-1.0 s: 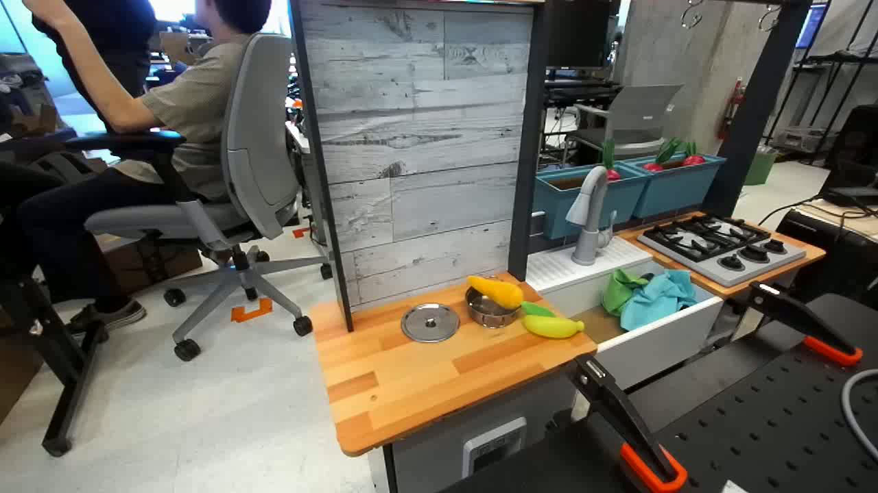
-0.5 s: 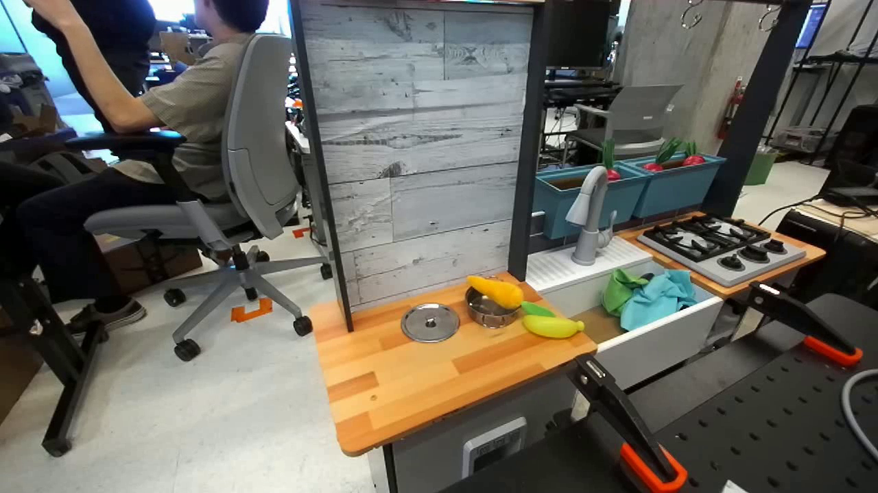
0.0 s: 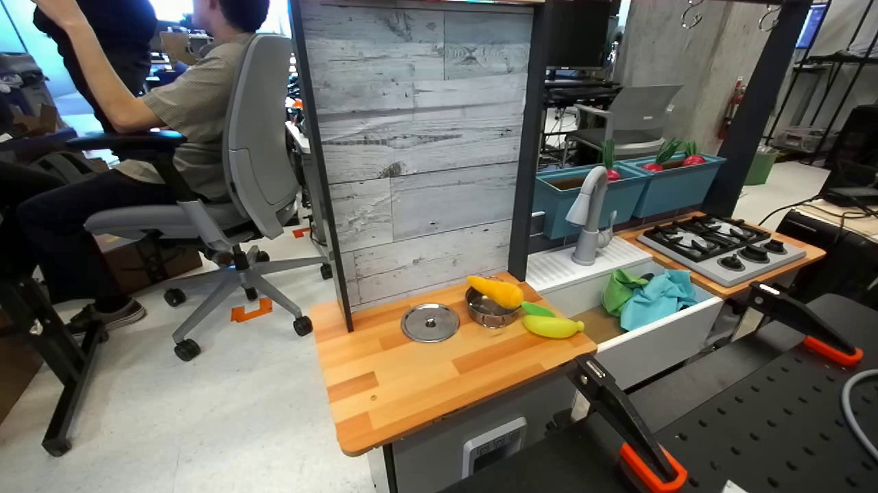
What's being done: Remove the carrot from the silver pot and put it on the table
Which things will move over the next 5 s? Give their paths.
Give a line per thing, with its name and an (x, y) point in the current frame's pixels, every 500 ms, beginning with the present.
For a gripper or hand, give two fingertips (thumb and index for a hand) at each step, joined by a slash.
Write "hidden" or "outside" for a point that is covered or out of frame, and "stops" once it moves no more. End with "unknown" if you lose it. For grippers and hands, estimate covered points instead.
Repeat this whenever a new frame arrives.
seated person's hand: (42, 4)/(33, 0) (37, 5)/(27, 0) (38, 5)/(28, 0) (41, 5)/(31, 0) (52, 5)/(43, 1) (112, 14)/(106, 6) (172, 22)/(170, 12) stops
gripper: outside outside (720, 134)/(659, 135) (624, 198)/(568, 200) (576, 231)/(524, 234) (559, 259)/(511, 264) (548, 274)/(502, 282) (529, 287)/(509, 291) (522, 288)/(522, 288) (519, 285)/(519, 285) (512, 269)/(511, 269)

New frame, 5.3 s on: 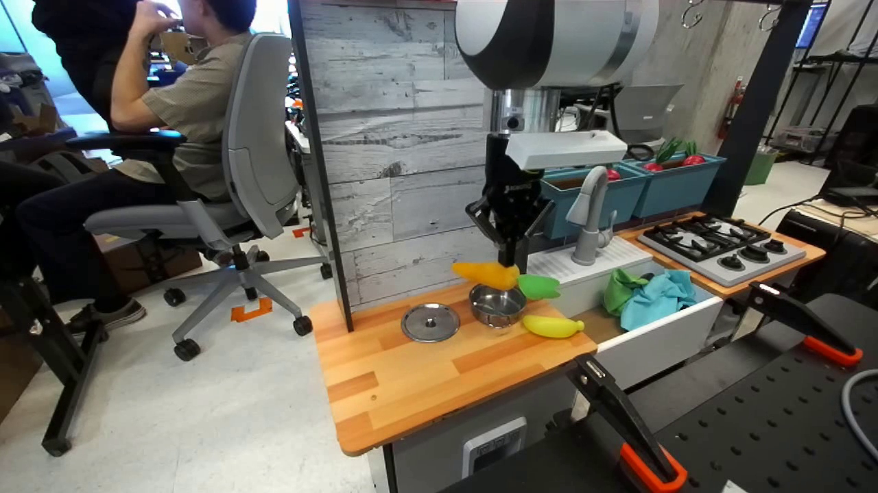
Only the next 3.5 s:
orange toy carrot with green top: (505, 279) (496, 288) (496, 300) (499, 315) (498, 328) (488, 334) (479, 333) (479, 333)
small silver pot: (497, 305) (497, 305) (497, 305) (497, 303) (502, 301) (510, 302) (516, 307) (516, 307)
gripper: (507, 263)/(507, 263) (495, 271)/(495, 271) (498, 289)/(497, 289) (503, 299)/(503, 299) (512, 319)/(511, 320) (525, 311)/(499, 321) (523, 278)/(478, 294) (534, 231)/(485, 245)

